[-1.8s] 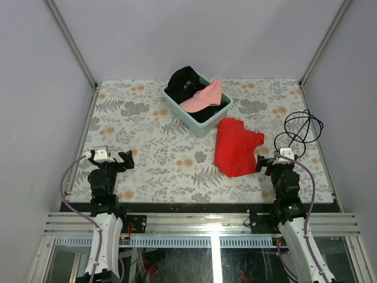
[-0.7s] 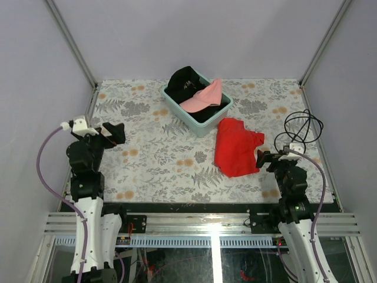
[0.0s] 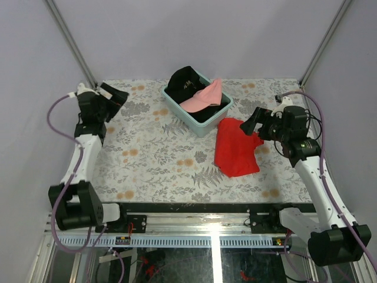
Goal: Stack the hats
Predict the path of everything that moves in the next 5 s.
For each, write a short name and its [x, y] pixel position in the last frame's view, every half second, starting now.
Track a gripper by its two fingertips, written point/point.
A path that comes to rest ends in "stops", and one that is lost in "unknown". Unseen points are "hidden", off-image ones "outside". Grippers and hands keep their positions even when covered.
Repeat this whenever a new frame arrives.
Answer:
teal plastic bin: [197, 104] [197, 104] [197, 104] [196, 105] [168, 103] [156, 103] [148, 103] stops
pink cap: [204, 97] [204, 97] [204, 97] [202, 98] [171, 98] [158, 98] [150, 98] stops
black cap with gold logo: [184, 85] [184, 85] [184, 85] [183, 85] [160, 82] [149, 83] [143, 83] stops
plain black cap: [203, 108] [203, 108] [203, 108] [202, 109] [169, 107] [155, 106] [147, 106] stops
red cloth: [237, 148] [237, 148] [237, 148] [237, 148] [237, 148] [237, 148] [237, 148] [236, 148] [236, 146] [249, 113] [256, 105]
robot's left gripper: [116, 107]/[127, 93] [165, 112]/[177, 98] [158, 115]/[172, 101] [152, 120]/[167, 106] [133, 128]/[149, 114] [128, 134]/[144, 119] [132, 140]/[148, 128] [135, 140]/[151, 127] [133, 137]/[149, 125] [133, 135]/[148, 122] [134, 132]/[150, 120]
robot's right gripper: [241, 126]/[258, 129] [240, 118]/[252, 122] [233, 96]/[242, 100] [223, 97]/[231, 101] [190, 112]/[192, 113] [165, 110]/[171, 114] [182, 116]/[194, 119] [223, 148]/[238, 148] [218, 155]/[232, 156] [236, 113]/[249, 116] [250, 84]/[268, 89]

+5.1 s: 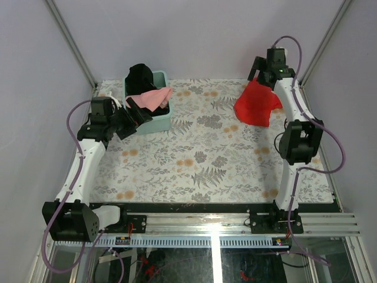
robot's left gripper: [137, 130]/[152, 118] [141, 129]/[154, 117] [138, 132]/[152, 119] [132, 130]/[148, 118] [129, 131]/[146, 120] [150, 124]/[167, 117] [161, 126]/[178, 120] [161, 128]/[178, 124] [155, 130]/[172, 125] [152, 130]/[169, 125] [151, 131]/[168, 126]
robot's right gripper: [252, 79]/[270, 84] [243, 88]/[259, 94] [227, 107]/[242, 113] [235, 98]/[251, 102] [240, 83]/[257, 86] [272, 65]/[296, 71] [295, 105]/[318, 116] [302, 117]/[323, 130] [301, 114]/[319, 128] [299, 114]/[313, 126] [304, 115]/[309, 120]

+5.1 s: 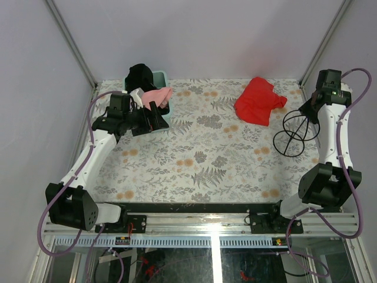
pink cap: [150, 98] [150, 98] [150, 98] [150, 98] [150, 98] [150, 98] [150, 98] [150, 98] [151, 98] [150, 91] [154, 79]
black wire hat stand: [296, 132] [276, 127] [252, 122] [221, 124] [208, 134] [212, 139] [213, 141] stops
robot's left gripper: [151, 131]/[168, 126] [151, 131]/[168, 125] [149, 131]/[166, 125] [142, 128]/[161, 121] [137, 124]/[155, 116] [136, 120]/[154, 111] [134, 121]/[150, 107] [137, 114]/[149, 98] [140, 110]/[149, 93] [145, 93]/[146, 93] [142, 69]/[142, 69]
robot's right gripper: [304, 115]/[309, 120] [296, 111]/[302, 116] [255, 104]/[261, 108] [207, 110]/[213, 111] [205, 120]/[211, 121] [208, 125]/[217, 126] [215, 127]/[231, 128] [221, 122]/[238, 125] [225, 122]/[242, 124] [228, 121]/[246, 122] [228, 103]/[248, 102]

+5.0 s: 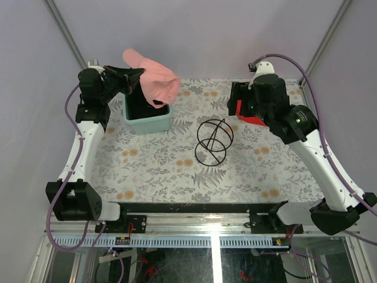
pink cap: [154, 78] [167, 84] [183, 105] [199, 121] [197, 130] [193, 132] [181, 126] [171, 121] [187, 112] [204, 117] [204, 119]
robot's left gripper: [143, 69]/[143, 68] [153, 71]/[152, 70] [168, 97]/[168, 97] [185, 111]/[185, 110] [186, 113]/[186, 112] [185, 110]/[185, 109] [175, 99]/[175, 98] [168, 93]/[167, 92] [153, 95]/[152, 83] [153, 111]/[153, 99] [153, 113]/[154, 102]
robot's right gripper: [228, 103]/[248, 102] [220, 80]/[233, 80] [226, 79]/[224, 86] [218, 80]/[214, 84] [214, 88]/[208, 88] [207, 101]/[205, 102] [205, 114]/[203, 114] [202, 116]/[202, 116] [223, 105]/[223, 105] [230, 115]/[230, 115] [229, 114]/[229, 114]

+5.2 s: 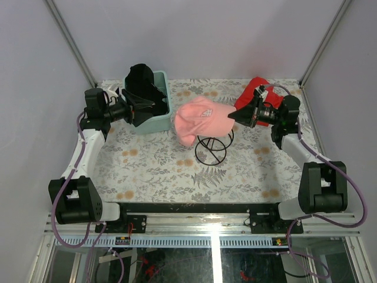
pink cap: [204, 120] [211, 129] [214, 135] stops
black wire hat stand: [214, 141] [214, 140] [208, 138] [207, 138] stops
robot's left gripper: [153, 113]/[154, 102] [154, 115]/[156, 105] [156, 118]/[157, 108] [157, 119]/[158, 108] [157, 119]/[158, 108] [157, 121]/[158, 111] [157, 122]/[158, 112] [156, 123]/[158, 112] [135, 98]/[140, 86] [134, 95]/[138, 81] [128, 72]/[127, 57]
robot's right gripper: [228, 116]/[228, 116] [236, 129]/[236, 129] [238, 141]/[238, 141] [237, 142]/[237, 144] [238, 132]/[238, 133] [237, 136]/[237, 137] [239, 133]/[238, 137] [245, 132]/[245, 141] [257, 130]/[260, 140] [259, 130]/[264, 139] [264, 128]/[269, 137]

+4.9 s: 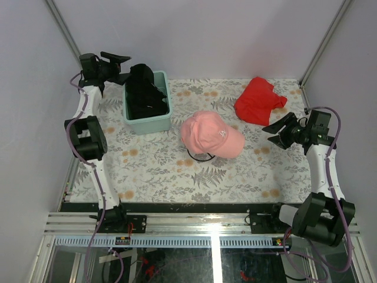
black cap with gold logo: [143, 83] [143, 81] [144, 82] [143, 80] [145, 64] [159, 48] [174, 44] [179, 46] [179, 54] [176, 62] [173, 68]
robot's left gripper: [127, 73]/[126, 57] [131, 70]/[129, 55] [136, 78]/[135, 67] [138, 73]/[138, 71] [134, 45]/[133, 44] [149, 22]/[149, 21] [165, 13]/[163, 12] [167, 15]/[166, 14] [171, 23]/[170, 22] [170, 27]/[168, 26] [131, 55]/[124, 42]
robot's right gripper: [263, 129]/[268, 138] [268, 126]/[274, 135] [269, 126]/[274, 135] [269, 127]/[274, 136] [269, 102]/[273, 109] [235, 81]/[233, 91] [217, 76]/[210, 88] [214, 65]/[206, 76] [201, 61]/[194, 71] [195, 65]/[195, 65] [214, 65]/[214, 65]

